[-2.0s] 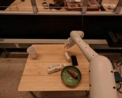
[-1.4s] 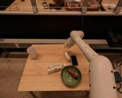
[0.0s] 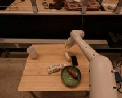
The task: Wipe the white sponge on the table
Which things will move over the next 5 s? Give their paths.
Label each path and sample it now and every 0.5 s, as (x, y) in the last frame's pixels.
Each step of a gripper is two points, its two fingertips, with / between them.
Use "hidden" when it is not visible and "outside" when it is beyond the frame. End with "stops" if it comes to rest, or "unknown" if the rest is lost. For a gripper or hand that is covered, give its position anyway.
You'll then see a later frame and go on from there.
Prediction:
white sponge: (67, 57) (67, 57) (67, 57) (67, 57) (67, 57) (67, 57) (66, 56) (66, 50) (64, 50) (63, 50) (60, 51)
robot's right gripper: (68, 48)/(64, 47) (71, 49)/(69, 48) (72, 52)/(64, 52) (72, 52)/(62, 52) (72, 54)/(62, 54) (68, 55)/(65, 55) (65, 54)/(64, 54) (65, 48)/(64, 47) (64, 47)/(63, 47) (62, 47)/(61, 47) (58, 49)/(58, 49)

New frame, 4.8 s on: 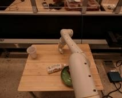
white sponge: (61, 50) (58, 53) (59, 58) (62, 55) (65, 53) (68, 51) (61, 52) (59, 55) (62, 57) (67, 55) (73, 53)
black phone: hidden (74, 60) (74, 60) (75, 60) (75, 60) (76, 59) (76, 59) (76, 59) (76, 59) (77, 58) (78, 58)
robot's right gripper: (60, 48)/(59, 48) (57, 51)/(56, 51) (57, 56)/(56, 56) (66, 55)/(66, 55) (71, 52)/(71, 52) (68, 48)/(67, 48) (59, 50)/(59, 50) (56, 53)/(56, 53) (61, 56)/(60, 56) (70, 54)/(70, 54) (72, 50)/(72, 50)

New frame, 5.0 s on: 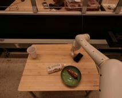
white sponge: (73, 53) (67, 52) (61, 53) (59, 57) (66, 61) (68, 57) (70, 52) (64, 53) (59, 56) (65, 57) (70, 58)
black phone: (78, 58) (78, 58) (78, 58) (78, 58) (78, 58) (80, 57) (81, 56) stops
robot's right gripper: (72, 50)/(72, 50) (66, 49)/(66, 49) (59, 51)/(59, 51) (57, 56)/(56, 56) (65, 59)/(64, 59) (74, 51)/(73, 51) (69, 49)/(69, 49) (62, 50)/(61, 50) (57, 53)/(56, 53) (60, 58)/(59, 58) (69, 55)/(68, 55)

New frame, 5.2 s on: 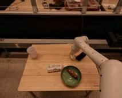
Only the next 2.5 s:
white sponge: (73, 56) (72, 53) (68, 52) (63, 54) (64, 57) (66, 60)
robot's right gripper: (71, 54)/(70, 54) (71, 50)/(71, 50) (66, 49)/(66, 49) (60, 52)/(60, 52) (58, 57)/(57, 57) (67, 57)/(67, 57)

